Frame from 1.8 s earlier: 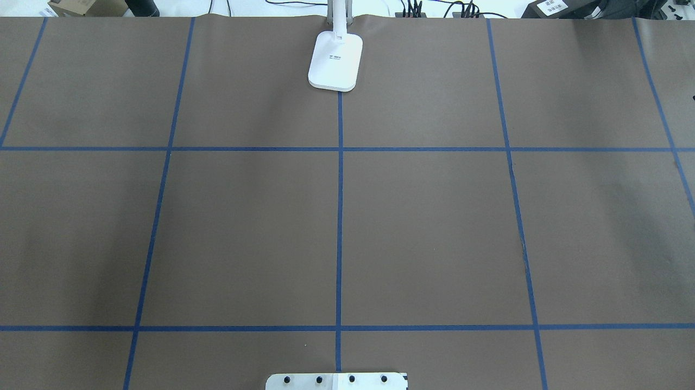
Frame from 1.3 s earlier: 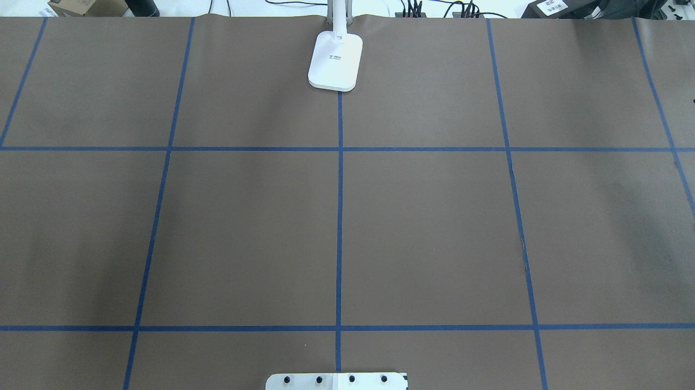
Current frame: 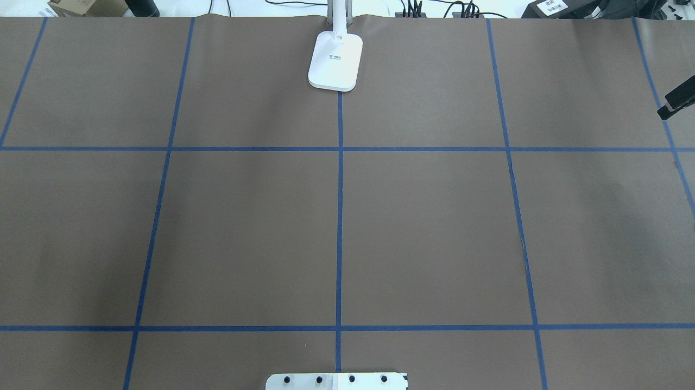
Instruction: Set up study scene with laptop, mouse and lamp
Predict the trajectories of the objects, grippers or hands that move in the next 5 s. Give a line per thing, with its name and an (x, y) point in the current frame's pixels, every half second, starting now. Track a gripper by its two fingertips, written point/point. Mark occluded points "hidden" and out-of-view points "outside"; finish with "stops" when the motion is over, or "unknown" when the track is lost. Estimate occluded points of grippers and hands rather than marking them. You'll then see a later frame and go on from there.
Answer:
robot's right gripper: (658, 119)/outside (652, 122)/(688, 114) (646, 124)/(682, 115) (645, 122)/(682, 113) (646, 123)/(683, 115) (644, 124)/(682, 116) (643, 126)/(681, 118) (643, 126)/(680, 118) (643, 126)/(680, 119) (640, 129)/(677, 121) (635, 131)/(672, 123)

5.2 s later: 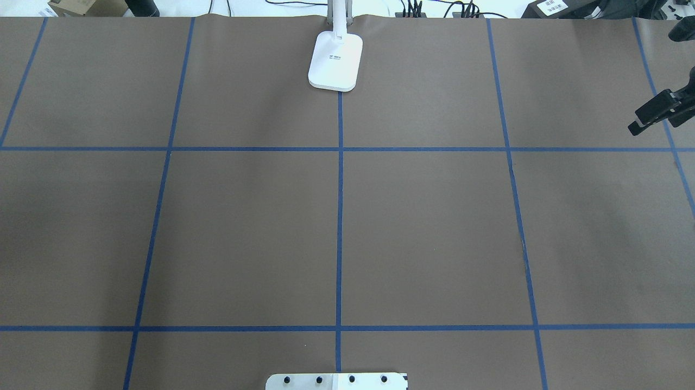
gray open laptop: hidden hidden (7, 147) (127, 134) (232, 125) (310, 126) (332, 139) (337, 142) stops
robot's left gripper: outside outside outside (56, 23)/(58, 20) (207, 41)/(207, 37) (285, 55)/(285, 52) (314, 73)/(314, 71) (328, 72)/(328, 69) (330, 76)/(331, 74) stops

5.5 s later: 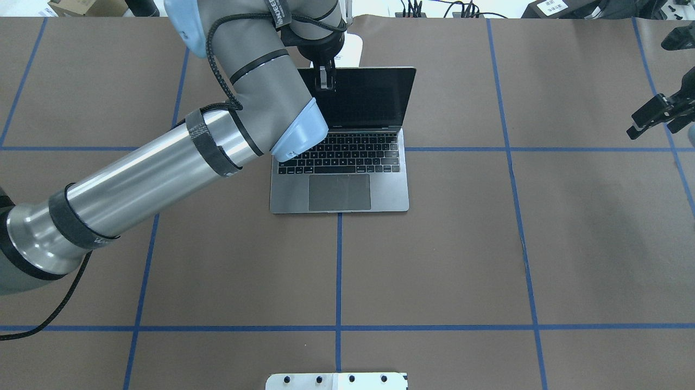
robot's left gripper: (326, 89)/(326, 65) (267, 126)/(269, 75) (173, 161)/(201, 113) (105, 180)/(153, 150) (96, 179)/(148, 156) (102, 174)/(154, 151) (105, 170)/(157, 146) (104, 167)/(156, 143) (104, 161)/(156, 138) stops
robot's right gripper: (632, 135)/(669, 129) (631, 133)/(668, 127) (629, 130)/(667, 125) (636, 133)/(675, 128) (686, 186)/outside outside outside outside outside outside outside

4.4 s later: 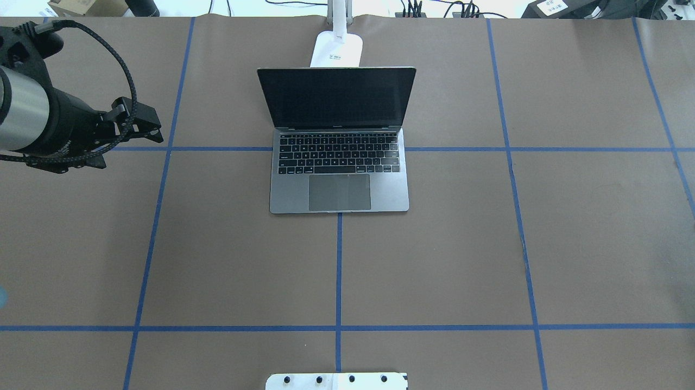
black mouse pad: hidden hidden hidden hidden hidden hidden hidden hidden (694, 362) (692, 319) (689, 273)
robot's right gripper: outside outside outside outside outside outside outside outside outside outside (694, 215)/(694, 214)

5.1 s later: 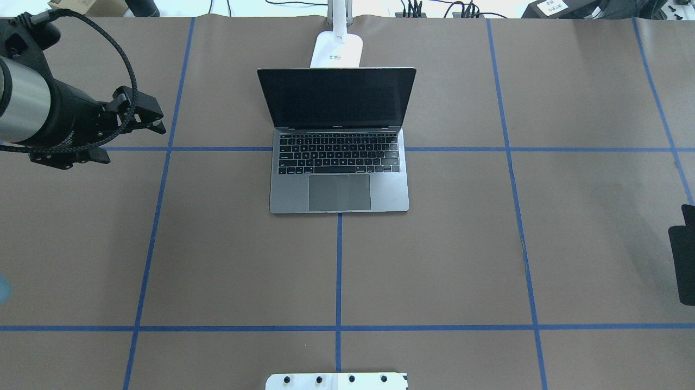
black mouse pad: (688, 265) (642, 208) (587, 188) (560, 186) (520, 184) (495, 184) (477, 187) stops
robot's left gripper: (109, 155)/(160, 128) (108, 154)/(159, 127) (107, 153)/(158, 126) (106, 153)/(157, 125) (104, 151)/(155, 124) (101, 150)/(153, 121) (94, 148)/(146, 119) (92, 148)/(144, 119) (91, 148)/(144, 119) (92, 148)/(144, 121) (77, 145)/(133, 129)
robot's right gripper: (688, 206)/(688, 206) (647, 170)/(647, 170) (590, 157)/(590, 157) (552, 154)/(552, 154) (519, 153)/(519, 153) (492, 150)/(492, 150) (465, 145)/(472, 150) (451, 124)/(468, 138) (479, 96)/(495, 112) (545, 103)/(566, 115) (622, 101)/(649, 109)

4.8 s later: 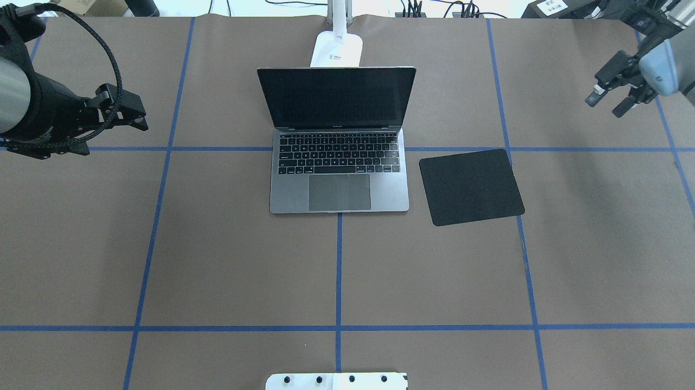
robot's left gripper: (88, 147)/(142, 124) (50, 151)/(109, 146) outside/(46, 198) outside outside outside outside outside outside outside outside
robot's right gripper: (588, 104)/(613, 114) (667, 97)/outside (692, 91)/outside (691, 86)/outside (676, 88)/outside (662, 95)/outside (658, 100)/outside (654, 103)/(693, 101) (650, 107)/(689, 104) stops

